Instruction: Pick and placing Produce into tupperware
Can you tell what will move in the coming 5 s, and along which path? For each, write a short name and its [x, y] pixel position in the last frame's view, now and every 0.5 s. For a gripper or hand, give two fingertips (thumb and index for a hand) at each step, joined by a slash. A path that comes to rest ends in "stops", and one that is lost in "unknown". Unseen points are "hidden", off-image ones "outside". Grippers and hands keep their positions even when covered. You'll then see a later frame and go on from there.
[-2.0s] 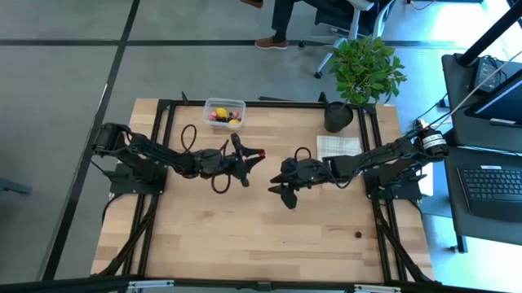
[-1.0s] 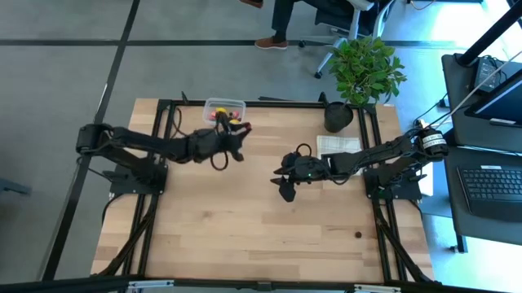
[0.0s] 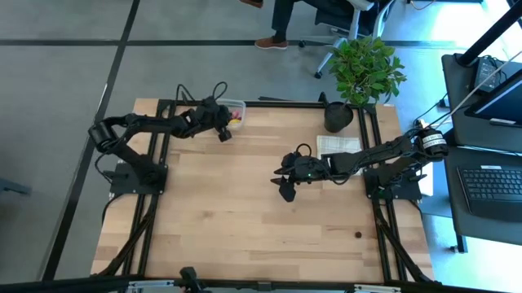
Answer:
robot's left gripper: [230, 115]/[231, 116] [246, 133]/[246, 134] [251, 174]/[249, 182] [249, 185]/[247, 192] stops
robot's right gripper: [272, 180]/[275, 173] [276, 192]/[278, 185] [317, 209]/[321, 202] [353, 228]/[356, 219] [356, 233]/[362, 225] [350, 241]/[357, 228] [354, 241]/[363, 230] [354, 241]/[363, 230] [356, 240]/[362, 232] [359, 239]/[363, 234] [352, 236]/[355, 232]

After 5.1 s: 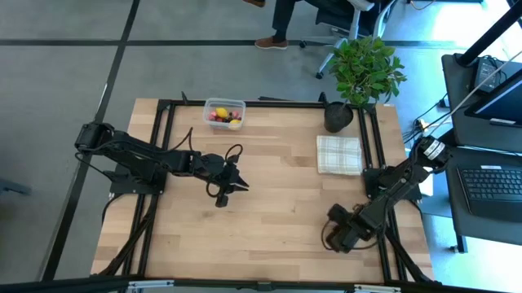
small dark berry: hidden [284, 194] [270, 179] [266, 176] [266, 176] [266, 176] [267, 176] [266, 172] [265, 163] [257, 143] hidden
robot's left gripper: [249, 188]/[248, 190] [254, 184]/[251, 190] [257, 176]/[256, 184] [260, 171]/[259, 178] [264, 173]/[263, 181] [273, 169]/[272, 177] [272, 171]/[272, 177] [272, 173]/[271, 178] [271, 169]/[271, 173] [254, 133]/[255, 137] [228, 110]/[230, 113]
robot's right gripper: [340, 232]/[343, 228] [284, 196]/[286, 193] [266, 178]/[267, 174] [264, 178]/[265, 174] [264, 178]/[265, 173] [264, 179]/[265, 175] [264, 180]/[265, 175] [264, 180]/[265, 176] [265, 189]/[266, 181] [273, 193]/[275, 186] [273, 191]/[275, 184]

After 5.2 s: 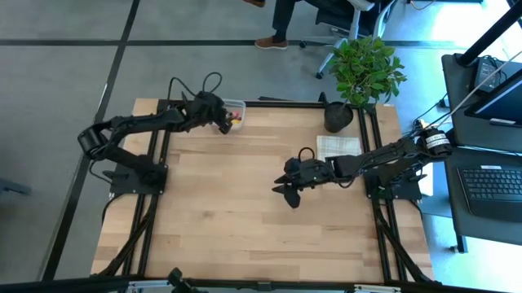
robot's left gripper: [225, 109]/[228, 112] [223, 113]/[227, 116] [225, 110]/[230, 115] [219, 117]/[222, 123] [210, 139]/[212, 145] [210, 146]/[211, 151] stops
robot's right gripper: [273, 190]/[275, 182] [273, 189]/[275, 182] [273, 189]/[275, 182] [277, 171]/[278, 162] [309, 155]/[311, 146] [320, 159]/[322, 150] [324, 156]/[326, 148] [328, 157]/[329, 149] stops

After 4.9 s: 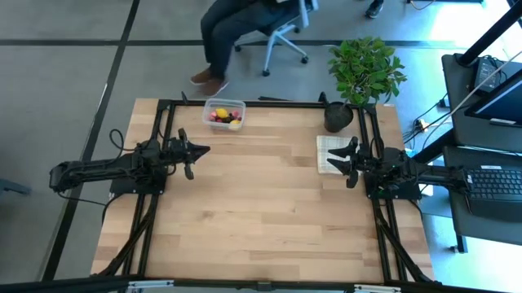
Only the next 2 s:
hand on the left: outside [218, 2]/[221, 10] [176, 19]/[182, 28] [135, 43]/[141, 53] [96, 68]/[104, 78]
hand on the right: outside [210, 4]/[205, 11] [170, 21]/[165, 30] [128, 46]/[123, 55] [91, 71]/[87, 81]

